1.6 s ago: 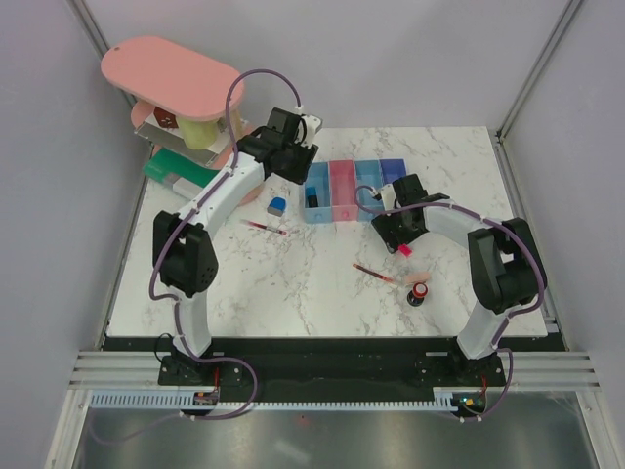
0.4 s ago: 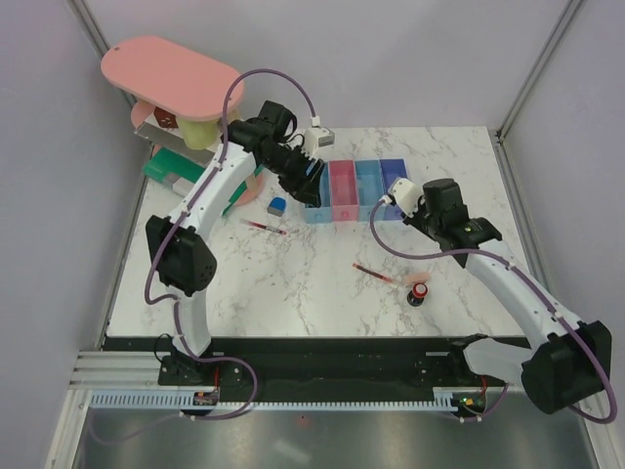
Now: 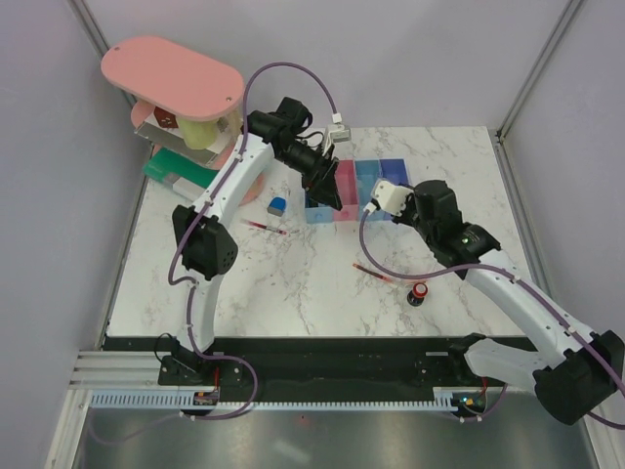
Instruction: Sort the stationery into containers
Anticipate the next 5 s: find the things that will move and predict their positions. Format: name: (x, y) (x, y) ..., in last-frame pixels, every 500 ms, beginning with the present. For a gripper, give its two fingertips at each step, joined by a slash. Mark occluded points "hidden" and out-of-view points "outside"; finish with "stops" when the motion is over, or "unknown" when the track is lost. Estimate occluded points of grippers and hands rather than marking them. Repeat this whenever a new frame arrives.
black highlighter with pink cap: hidden hidden (372, 209) (369, 209) (368, 209) (363, 202) (362, 200) hidden (329, 172) hidden hidden
robot's left gripper: (339, 195)/(342, 208) (347, 203)/(347, 213) (349, 200)/(349, 211) (350, 203)/(350, 209) (350, 208)/(350, 208) (350, 212)/(349, 216) (352, 221)/(352, 222) (351, 222)/(351, 224) (335, 201)/(336, 203) (304, 185)/(308, 187) (306, 190)/(309, 191)
robot's right gripper: (419, 201)/(423, 193) (385, 201)/(388, 193) (368, 212)/(369, 203) (362, 215)/(363, 206) (363, 213)/(364, 205) (358, 208)/(359, 200) (355, 201)/(357, 193) (353, 211)/(360, 179) (371, 190)/(393, 159) (390, 179)/(419, 153) (394, 185)/(422, 158)

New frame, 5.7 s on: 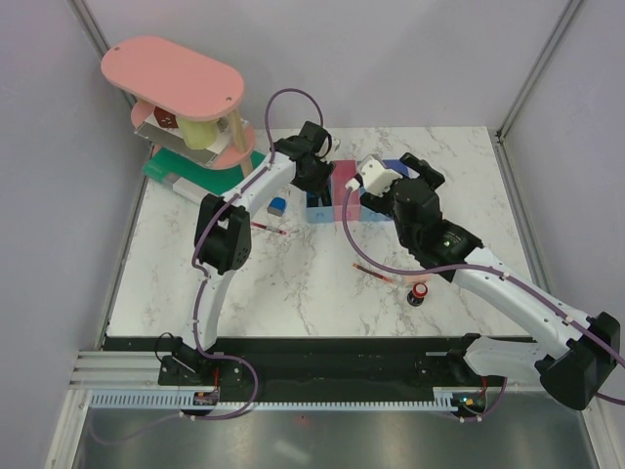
dark red pen: (267, 228) (267, 228) hidden (267, 228) hidden hidden hidden (305, 183) (343, 184) (344, 182) (338, 192)
red and black stamp: (417, 294) (417, 294) (418, 296) (422, 303) (429, 315) (433, 322) stops
robot's left gripper: (307, 189)/(320, 196) (286, 175)/(304, 192) (258, 226)/(272, 243) (254, 225)/(266, 243) (256, 216)/(263, 234) (260, 223)/(260, 224) (263, 230)/(263, 230) (300, 187)/(300, 187) (345, 191)/(345, 191) (344, 182)/(348, 183) (335, 179)/(348, 184)
robot's right gripper: (395, 187)/(423, 161) (402, 240)/(418, 208) (414, 279)/(424, 247) (420, 294)/(427, 261) (422, 296)/(428, 263) (430, 305)/(434, 272) (432, 316)/(436, 283) (425, 304)/(436, 272) (423, 289)/(439, 258) (422, 290)/(439, 259) (426, 308)/(438, 277)

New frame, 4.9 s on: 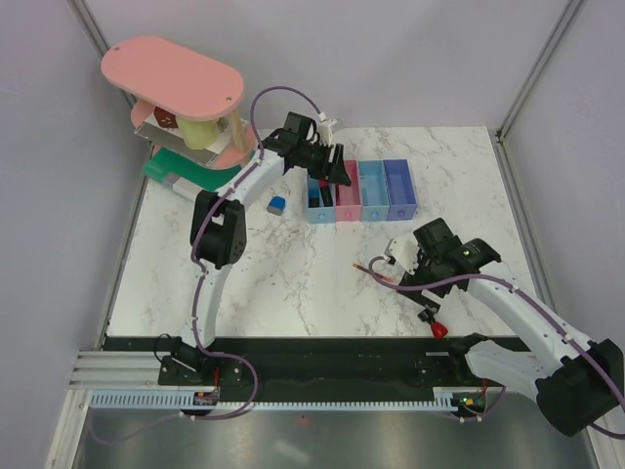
red and black stamp: (433, 322) (433, 322) (433, 322) (433, 322) (433, 322) (433, 322) (433, 322) (433, 322) (441, 315) hidden (457, 288)
robot's left gripper: (339, 181)/(351, 184) (318, 152)/(332, 165) (303, 153)/(319, 169) (297, 146)/(314, 165) (292, 148)/(309, 168) (292, 147)/(309, 167) (287, 152)/(304, 173) (291, 164)/(307, 185) (291, 168)/(307, 189) stops
robot's right gripper: (425, 304)/(439, 272) (428, 320)/(439, 290) (427, 327)/(441, 300) (420, 321)/(436, 294) (407, 304)/(426, 280) (413, 311)/(431, 286) (408, 292)/(417, 259) (432, 327)/(420, 292) (431, 327)/(418, 295) (419, 301)/(415, 267) (433, 286)/(443, 254)

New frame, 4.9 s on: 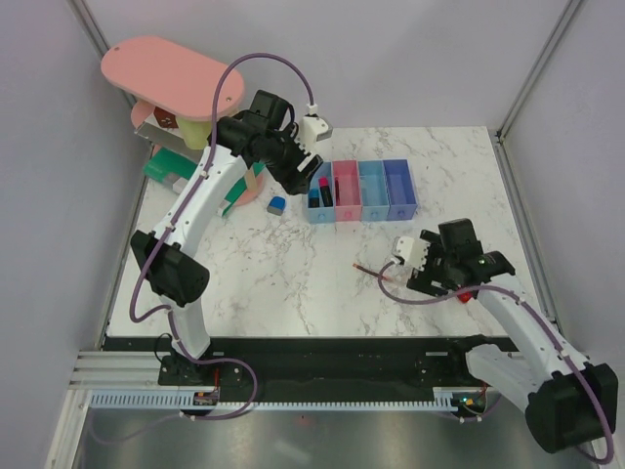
robot's left gripper: (293, 170)/(308, 191) (294, 175)/(308, 195) (294, 175)/(308, 195) (294, 175)/(308, 195) (298, 173)/(312, 194) (337, 181)/(348, 199) (366, 180)/(374, 196) (369, 184)/(376, 197) (380, 201)/(384, 212) (383, 198)/(386, 210) (381, 195)/(385, 207)
robot's right gripper: (428, 285)/(436, 252) (447, 286)/(462, 259) (455, 301)/(469, 279) (467, 288)/(474, 278) (464, 291)/(470, 281) (451, 228)/(458, 215) (402, 222)/(407, 208) (397, 216)/(403, 202) (392, 211)/(398, 197) stops

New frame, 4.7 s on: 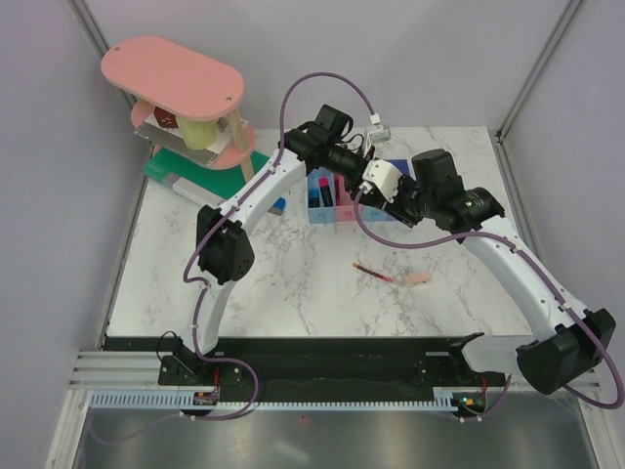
robot's left gripper: (382, 196)/(386, 208) (379, 198)/(384, 209) (378, 199)/(384, 210) (347, 189)/(355, 198) (302, 180)/(311, 194) (286, 207)/(296, 223) (280, 210)/(290, 228) (279, 220)/(289, 238) (278, 227)/(288, 243) (277, 228)/(287, 244) (271, 226)/(283, 244)
robot's right gripper: (392, 211)/(398, 197) (389, 204)/(396, 190) (387, 203)/(395, 189) (389, 200)/(397, 186) (399, 171)/(407, 160) (388, 167)/(395, 158) (393, 175)/(400, 167) (393, 176)/(401, 166) (392, 174)/(404, 159) (413, 197)/(423, 179) (420, 284)/(421, 262)

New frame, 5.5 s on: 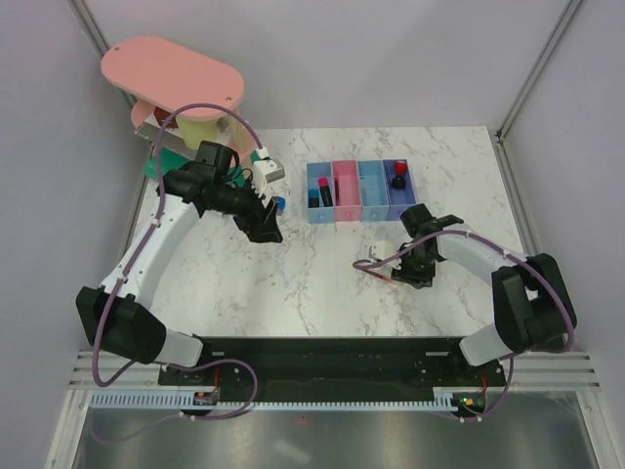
robot's left gripper: (269, 221)/(282, 239) (268, 219)/(282, 233) (264, 200)/(281, 213) (266, 197)/(283, 209) (266, 203)/(283, 214) (267, 203)/(282, 213) (272, 206)/(282, 213) (271, 211)/(281, 218) (270, 197)/(280, 207) (299, 192)/(306, 207) (309, 192)/(315, 209)
robot's right gripper: (416, 288)/(416, 277) (413, 269)/(414, 262) (386, 184)/(389, 176) (368, 166)/(372, 160) (369, 178)/(373, 172) (372, 177)/(376, 172) (371, 183)/(377, 173) (368, 186)/(378, 171) (366, 177)/(377, 161) (346, 191)/(349, 184) (340, 185)/(340, 183)

